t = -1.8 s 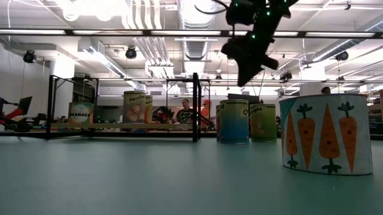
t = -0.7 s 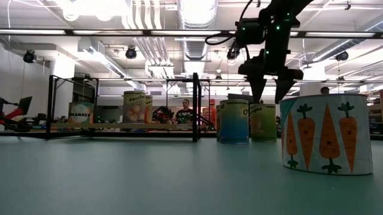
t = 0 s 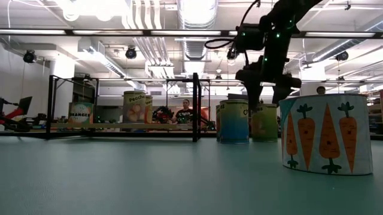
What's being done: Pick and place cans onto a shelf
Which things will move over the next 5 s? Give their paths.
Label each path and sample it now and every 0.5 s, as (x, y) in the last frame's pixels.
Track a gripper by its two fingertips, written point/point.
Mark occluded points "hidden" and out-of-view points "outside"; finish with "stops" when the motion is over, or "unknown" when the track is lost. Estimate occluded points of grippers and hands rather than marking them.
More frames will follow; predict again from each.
green oranges can: (264, 122) (264, 122) (264, 109) (240, 49) (188, 42) (155, 58) (152, 94) (152, 102) (155, 105) stops
robot's left gripper: outside outside outside outside outside outside outside outside outside outside (139, 45)/(139, 45)
robot's right gripper: (245, 112)/(265, 114) (247, 112)/(263, 114) (247, 97)/(264, 101) (231, 31)/(245, 44) (181, 5)/(194, 22) (148, 41)/(162, 51) (142, 87)/(155, 89) (140, 87)/(155, 91) (144, 70)/(159, 75) (167, 37)/(176, 43) (191, 32)/(193, 41)

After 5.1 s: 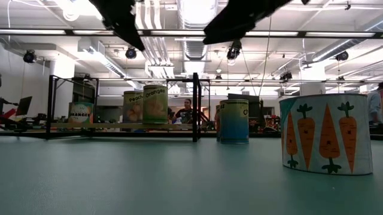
green oranges can: (155, 105) (155, 105) (155, 105) (147, 105) (135, 105) (129, 105) stops
robot's left gripper: (144, 51)/(144, 51) (160, 78)/(160, 78) (157, 88)/(157, 88) (148, 91)/(148, 91) (133, 91)/(133, 91) (130, 91)/(130, 91) (133, 86)/(133, 86) (145, 52)/(145, 52) (138, 74)/(138, 74) (134, 89)/(134, 89) (132, 89)/(132, 89)
robot's right gripper: (199, 30)/(199, 40) (222, 22)/(219, 34) (223, 24)/(219, 35) (223, 24)/(219, 36) (223, 25)/(219, 36) (223, 25)/(219, 36) (223, 25)/(219, 37) (224, 28)/(221, 40) stops

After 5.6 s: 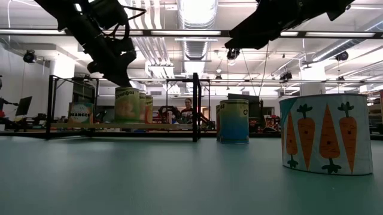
blue cherries can: (234, 122) (234, 122) (234, 122) (234, 122) (233, 119) (233, 116) (214, 88) (183, 42) (167, 70) (154, 92) (154, 94)
robot's left gripper: (130, 90)/(130, 90) (131, 82)/(131, 82) (145, 51)/(145, 51) (151, 23)/(151, 23) (151, 23)/(151, 23) (151, 23)/(151, 23) (146, 18)/(146, 18) (136, 10)/(136, 10) (128, 5)/(128, 5) stops
robot's right gripper: (225, 30)/(221, 42) (225, 30)/(221, 42) (223, 41)/(226, 53) (231, 100)/(240, 100) (222, 118)/(234, 116) (221, 119)/(232, 118) (220, 79)/(229, 86) (176, 33)/(187, 43) (143, 68)/(156, 69) (146, 90)/(158, 90) (146, 92)/(159, 92)

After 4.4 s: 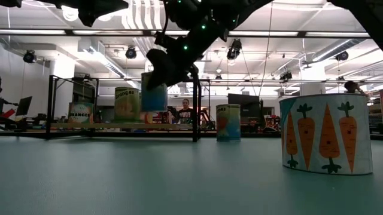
blue cherries can: (154, 92) (154, 93) (154, 94) (156, 103) (167, 94) (164, 96) (165, 104) stops
robot's right gripper: (145, 89)/(158, 89) (146, 92)/(159, 92) (146, 92)/(160, 93) (146, 92)/(161, 93) (153, 78)/(167, 78) (150, 78)/(164, 80) (151, 87)/(168, 87) (153, 66)/(167, 66) (158, 78)/(159, 78) (157, 93)/(157, 93) (156, 80)/(156, 80)

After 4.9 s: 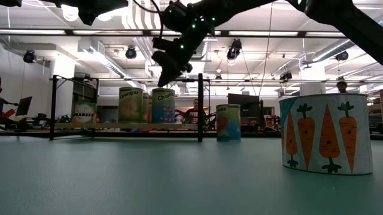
blue cherries can: (163, 106) (163, 106) (161, 106) (156, 105) stops
robot's right gripper: (157, 87)/(157, 87) (170, 86)/(170, 86) (173, 97)/(173, 97) (166, 94)/(166, 94) (164, 93)/(164, 93) (163, 92)/(163, 92) (168, 77)/(168, 77) (184, 60)/(184, 60) (209, 75)/(209, 75) (223, 94)/(225, 94) (221, 98)/(230, 97)

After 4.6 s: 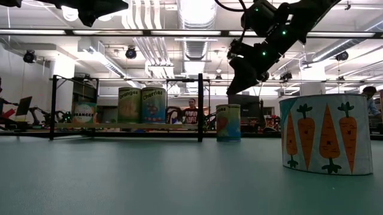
blue can with red and yellow fruit: (229, 123) (229, 123) (229, 123) (229, 123) (228, 122) (228, 116) (224, 99) (212, 103) (200, 106) (196, 107) (196, 107)
robot's right gripper: (222, 94)/(226, 94) (222, 101)/(231, 99) (226, 108)/(236, 107) (225, 107)/(236, 108) (216, 119)/(228, 118) (217, 113)/(226, 112) (215, 92)/(224, 93) (199, 98)/(207, 97) (187, 103)/(196, 101) (187, 104)/(196, 102) (191, 97)/(200, 95)

